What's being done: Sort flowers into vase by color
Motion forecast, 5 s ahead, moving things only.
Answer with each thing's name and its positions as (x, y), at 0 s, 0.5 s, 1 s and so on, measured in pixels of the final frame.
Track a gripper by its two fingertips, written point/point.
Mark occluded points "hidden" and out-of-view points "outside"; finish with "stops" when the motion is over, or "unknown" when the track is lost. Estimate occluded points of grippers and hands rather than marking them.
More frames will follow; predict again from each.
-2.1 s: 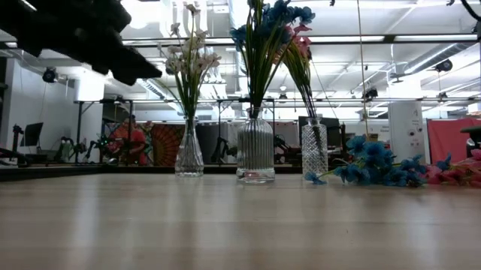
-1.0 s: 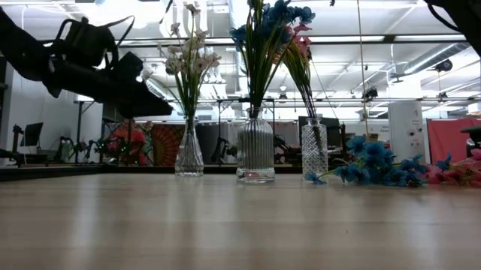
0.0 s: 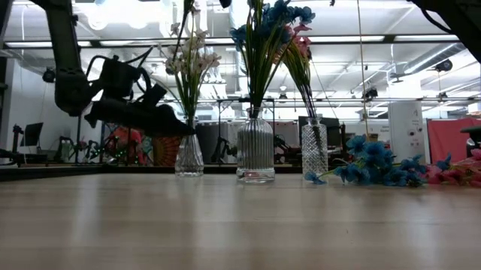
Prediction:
white flower sprig: (186, 13) (186, 18) (188, 22) (190, 26) (191, 31) (191, 36) (191, 43) (191, 45) (190, 48) (189, 50) (188, 52)
robot's right gripper: outside (182, 5)/(182, 6) (184, 17)/(184, 17) (185, 25)/(185, 25) (184, 32)/(185, 32) (187, 40)/(187, 40) (189, 46)/(190, 47) (189, 50)/(190, 50) (187, 53)/(188, 53) (185, 57)/(186, 58) (185, 59)/(186, 59)

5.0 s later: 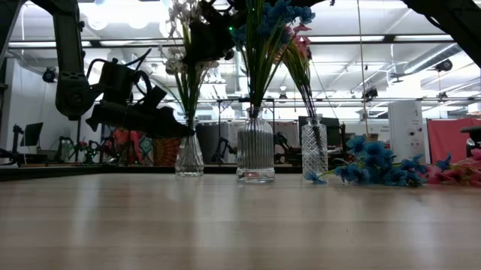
white flower sprig: (189, 52) (184, 56) (184, 55) (185, 54) (186, 54) (185, 56) (182, 60) (182, 67) (182, 77) (183, 83) (183, 83)
robot's right gripper: (185, 59)/(186, 59) (180, 68)/(181, 68) (181, 65)/(182, 65) (183, 58)/(187, 59) (191, 51)/(195, 52) (190, 48)/(190, 48) (186, 60)/(186, 60) (185, 68)/(185, 68) (187, 78)/(187, 78) (186, 86)/(186, 86) (184, 80)/(188, 80)

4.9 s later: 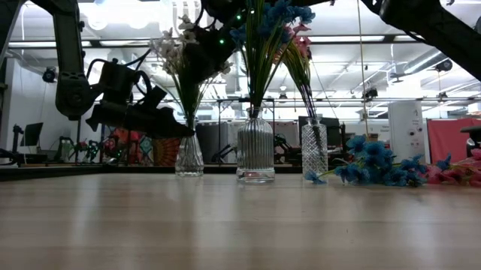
robot's left gripper: (190, 134)/(193, 134) (189, 134)/(193, 134) (188, 135)/(193, 134) (174, 120)/(179, 119) (162, 113)/(166, 109) (163, 97)/(163, 93) (146, 87)/(141, 79) (151, 54)/(146, 46) (171, 44)/(165, 35) (212, 75)/(213, 70) (221, 111)/(229, 106)
robot's right gripper: (184, 83)/(187, 82) (186, 62)/(192, 63) (192, 42)/(198, 44) (198, 18)/(204, 22) outside outside (348, 9)/(355, 18) (358, 92)/(369, 94) (336, 103)/(345, 106) (319, 69)/(325, 72) (307, 52)/(312, 57)

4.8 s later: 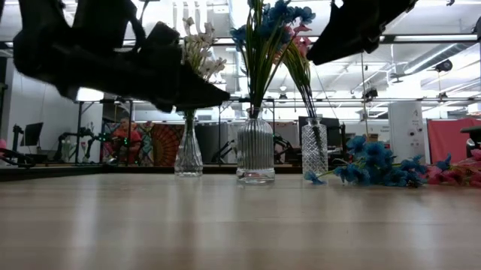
robot's left gripper: (220, 100)/(227, 96) (226, 119)/(236, 113) (222, 124)/(239, 122) (236, 136)/(256, 135) (245, 138)/(266, 138) stops
robot's right gripper: (310, 57)/(316, 62) (305, 49)/(310, 55) (306, 52)/(311, 57) (309, 55)/(315, 59) (310, 52)/(316, 56) (310, 52)/(316, 56) (310, 52)/(316, 56) (310, 21)/(315, 28) outside outside (247, 1)/(257, 3)

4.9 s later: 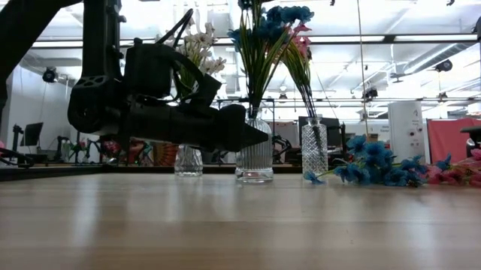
blue flower sprig: (258, 52) (258, 54) (258, 56) (259, 58) (259, 59) (260, 61) (260, 61) (260, 61) (260, 62) (259, 63) (258, 67)
robot's right gripper: outside/(257, 2) (252, 0)/(253, 1) (246, 12)/(246, 12) (248, 21)/(248, 21) (247, 29)/(247, 29) (246, 12)/(249, 14) outside outside (287, 3)/(297, 8) (256, 41)/(264, 44) (248, 54)/(256, 56)

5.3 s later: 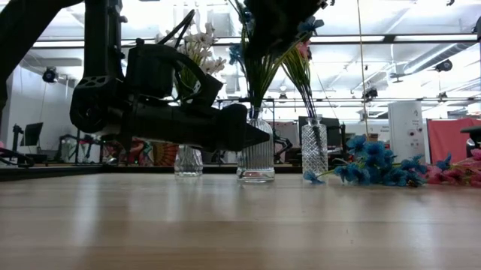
blue flower sprig: (257, 70) (257, 73) (257, 76) (256, 79) stops
robot's left gripper: (249, 136)/(265, 137) (250, 136)/(266, 136) (250, 136)/(266, 136) (250, 136)/(266, 136) (250, 136)/(266, 137) (250, 136)/(266, 137) (250, 137)/(266, 137) (249, 137)/(267, 138) (246, 133)/(264, 134) (243, 127)/(261, 127) (238, 126)/(257, 129)
robot's right gripper: (249, 56)/(255, 57) (251, 58)/(252, 58) (251, 66)/(251, 66) (250, 76)/(250, 76) (249, 62)/(254, 63) (255, 30)/(263, 34) outside outside stops

